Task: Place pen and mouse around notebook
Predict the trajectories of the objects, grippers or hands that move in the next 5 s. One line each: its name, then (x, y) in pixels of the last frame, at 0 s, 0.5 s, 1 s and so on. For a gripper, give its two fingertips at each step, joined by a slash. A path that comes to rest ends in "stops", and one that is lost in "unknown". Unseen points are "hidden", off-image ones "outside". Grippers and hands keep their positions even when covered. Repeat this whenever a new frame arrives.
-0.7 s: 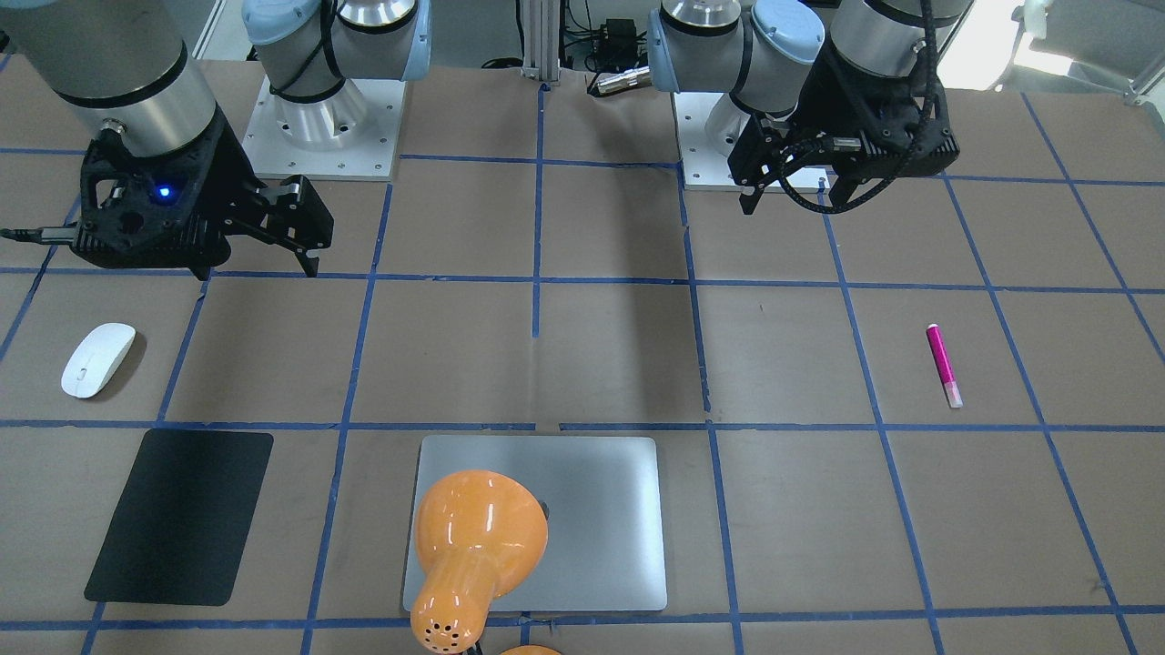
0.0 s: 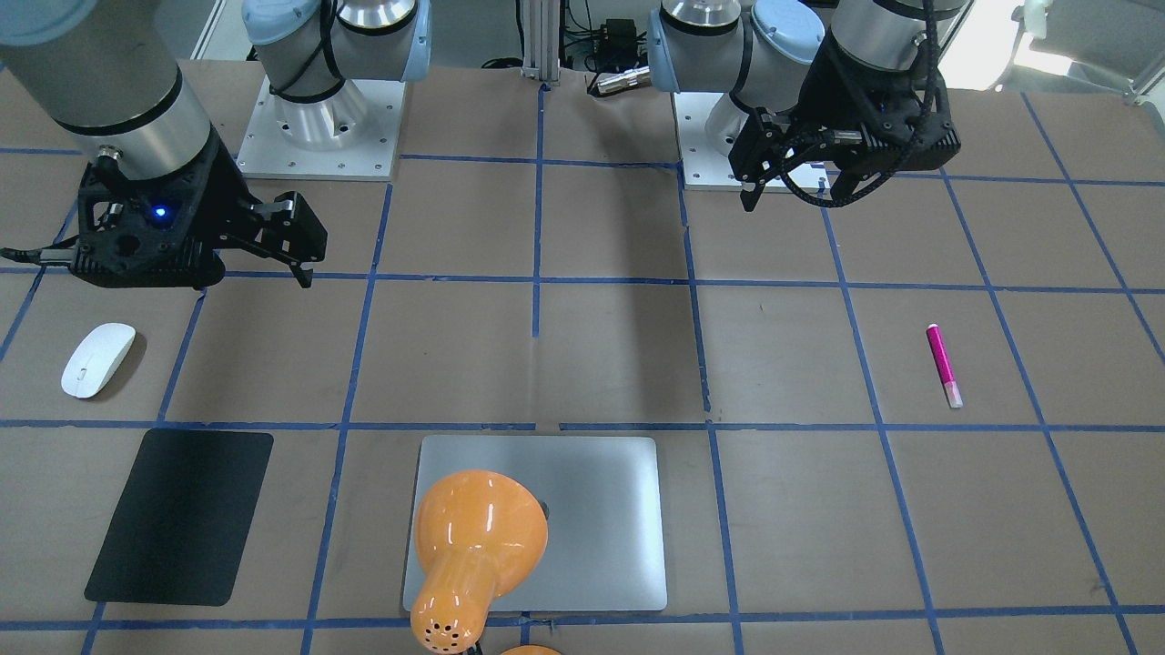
white computer mouse: (98, 360) (98, 360) (98, 360) (98, 360) (98, 360) (97, 361) (69, 371) (104, 430) (144, 494) (168, 510) (186, 508)
pink pen: (943, 366) (943, 366) (943, 366) (943, 366) (943, 366) (943, 366) (948, 364) (865, 357) (775, 350) (675, 349) (571, 351)
robot's left gripper: (833, 202)/(751, 206) (929, 217)/(847, 216) (994, 312)/(926, 302) (970, 347)/(914, 337) (964, 360)/(915, 354) (941, 362)/(931, 360) (945, 357)/(935, 357) (875, 355)/(866, 359) (724, 337)/(718, 346) (601, 332)/(598, 342) (550, 344)/(549, 354)
robot's right gripper: (305, 283)/(209, 285) (177, 319)/(92, 320) (117, 345)/(49, 340) (125, 346)/(65, 338) (137, 350)/(79, 339) (136, 359)/(88, 349) (109, 368)/(70, 360) (126, 436)/(79, 431) (206, 495)/(160, 494) (229, 496)/(182, 496) (230, 488)/(156, 489)

